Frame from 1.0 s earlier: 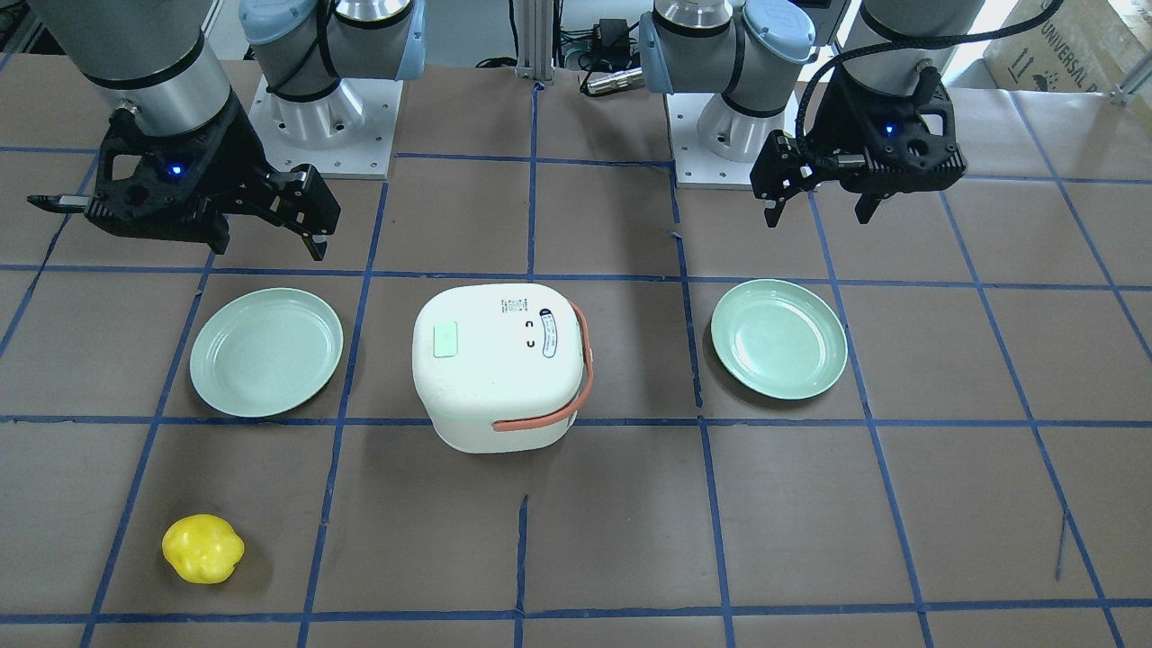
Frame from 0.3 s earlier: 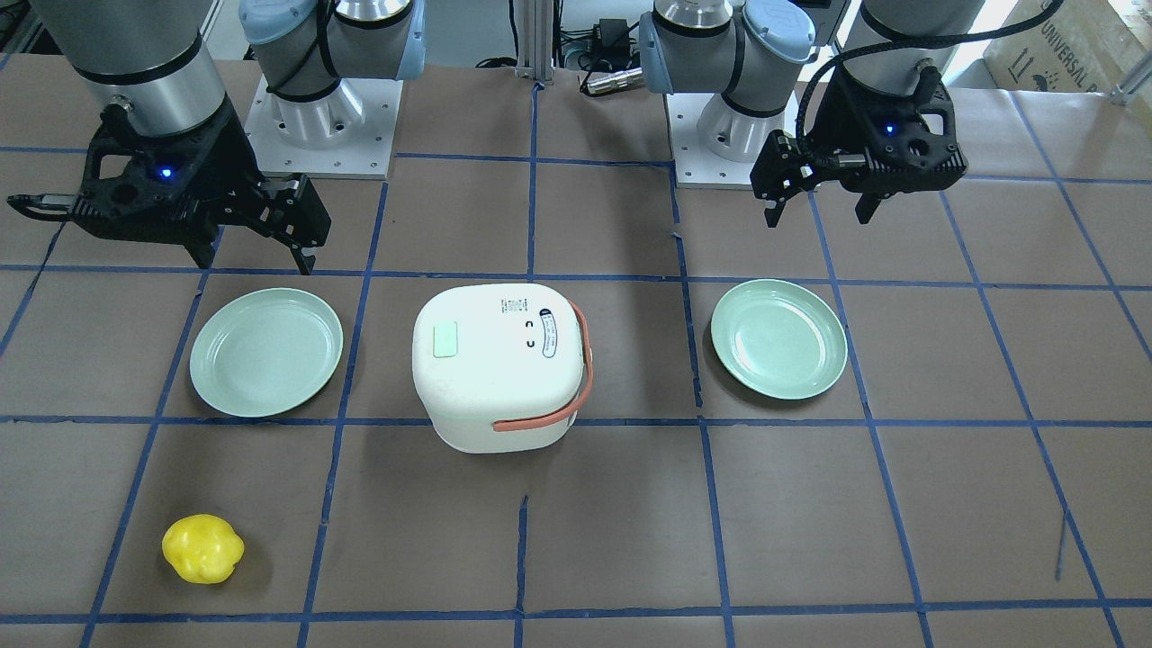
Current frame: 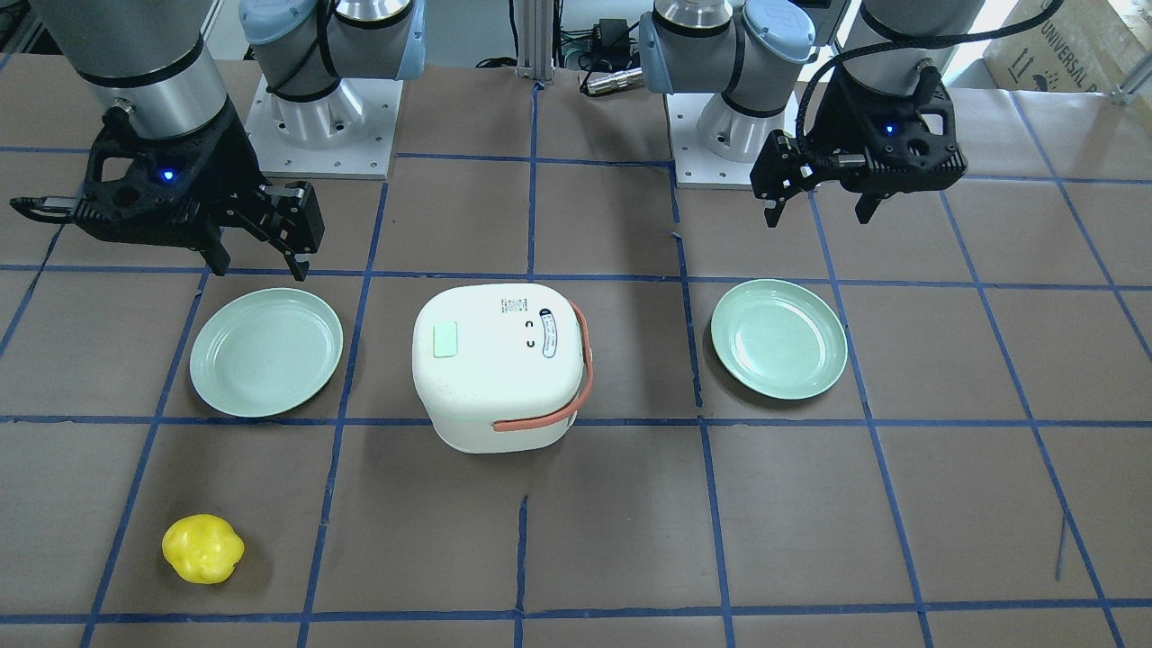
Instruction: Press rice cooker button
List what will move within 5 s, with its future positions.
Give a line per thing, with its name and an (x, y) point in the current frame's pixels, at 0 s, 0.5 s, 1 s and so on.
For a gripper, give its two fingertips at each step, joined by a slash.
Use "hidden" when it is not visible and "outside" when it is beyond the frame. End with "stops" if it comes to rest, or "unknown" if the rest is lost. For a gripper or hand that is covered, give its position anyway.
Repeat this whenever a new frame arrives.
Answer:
robot's right gripper: (304, 274)/(225, 268) (305, 273)/(303, 273) (386, 292)/(385, 292) (422, 329)/(421, 329) (436, 350)/(435, 350) stops

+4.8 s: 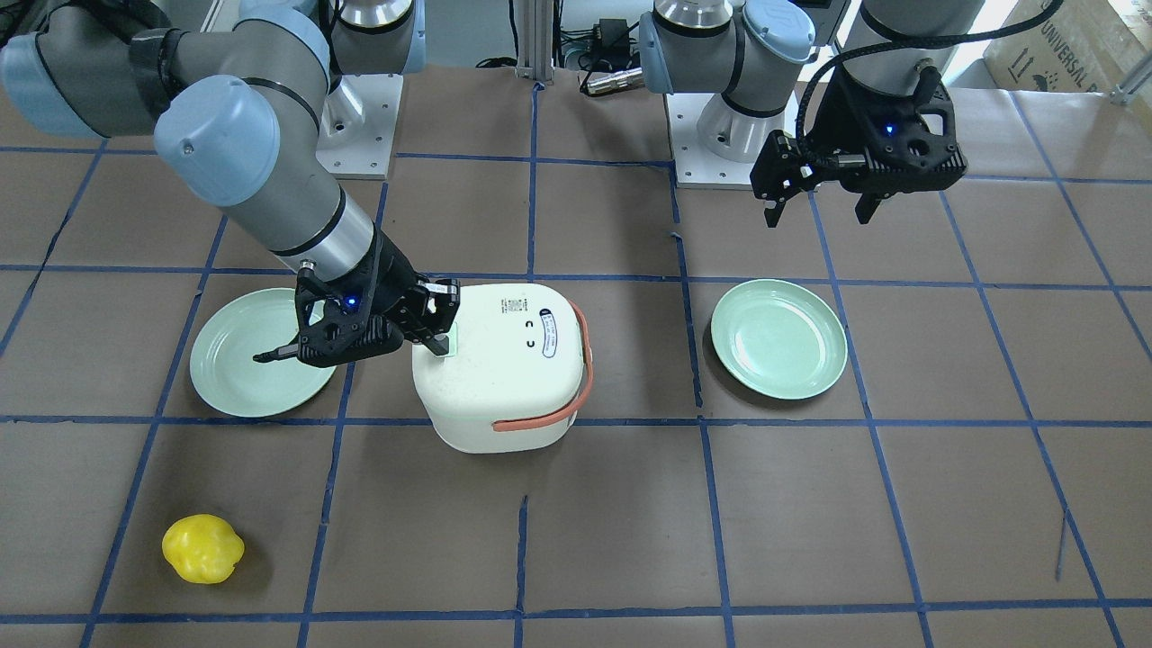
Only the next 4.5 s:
robot's right gripper: (443, 347)/(443, 347) (444, 351)/(444, 351) (443, 354)/(443, 354) (433, 335)/(404, 340) (406, 248)/(321, 257) (333, 174)/(237, 175) (316, 213)/(233, 209) (318, 227)/(235, 222) (313, 228)/(228, 223) (303, 246)/(214, 240)

